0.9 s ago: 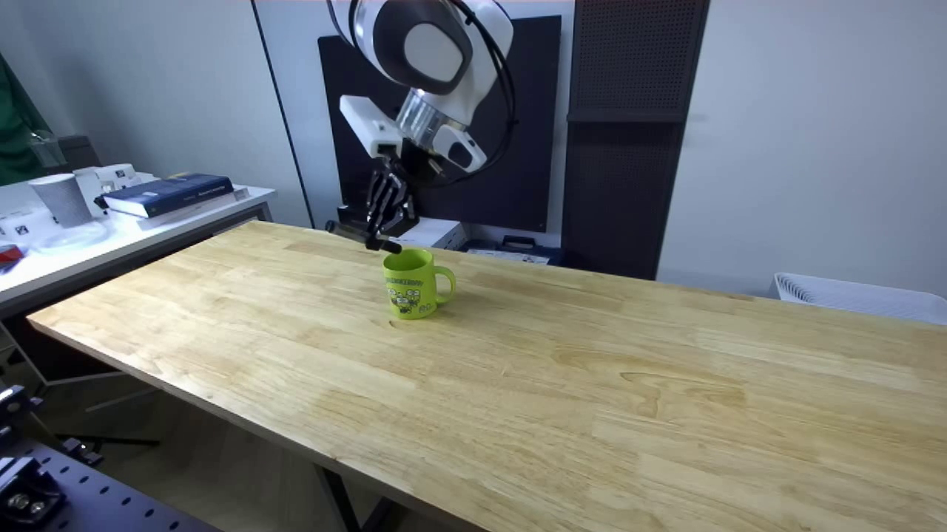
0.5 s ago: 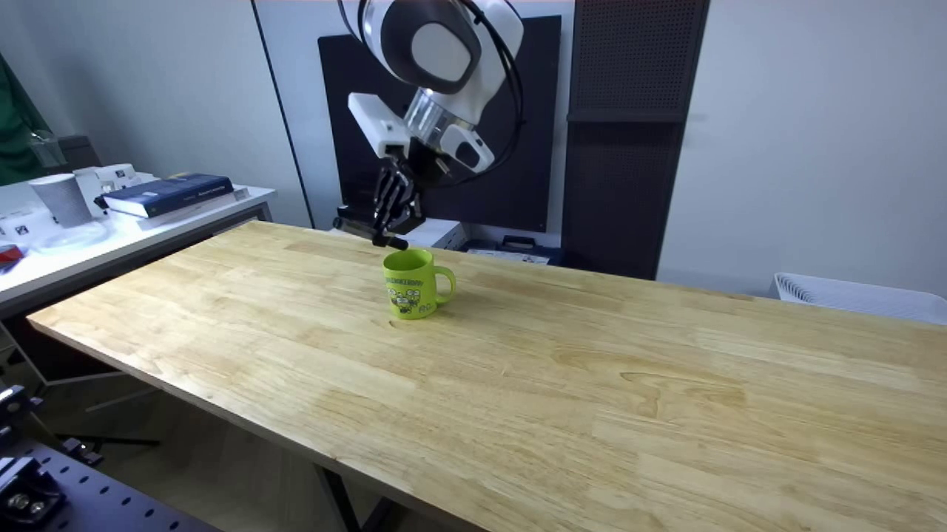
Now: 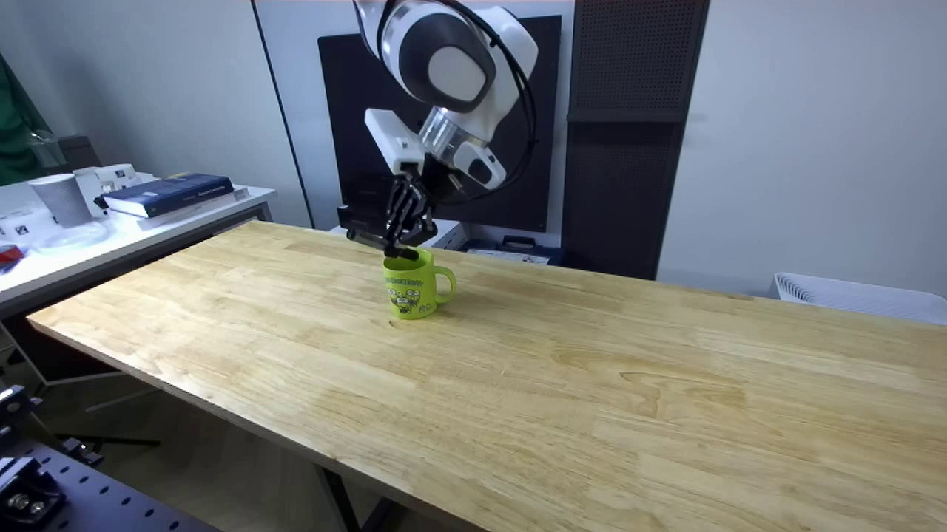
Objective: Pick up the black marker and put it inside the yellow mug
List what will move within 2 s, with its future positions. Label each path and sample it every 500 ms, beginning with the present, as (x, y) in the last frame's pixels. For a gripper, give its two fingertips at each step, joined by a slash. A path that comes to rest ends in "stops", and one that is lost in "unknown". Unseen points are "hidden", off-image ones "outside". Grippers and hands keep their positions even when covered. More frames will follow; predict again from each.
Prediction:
black marker: (382, 244) (392, 252) (396, 260) (400, 268) (404, 275)
gripper: (391, 257)/(388, 249) (399, 265)/(395, 257) (407, 257)/(397, 238) (436, 232)/(409, 204) (450, 187)/(417, 165)

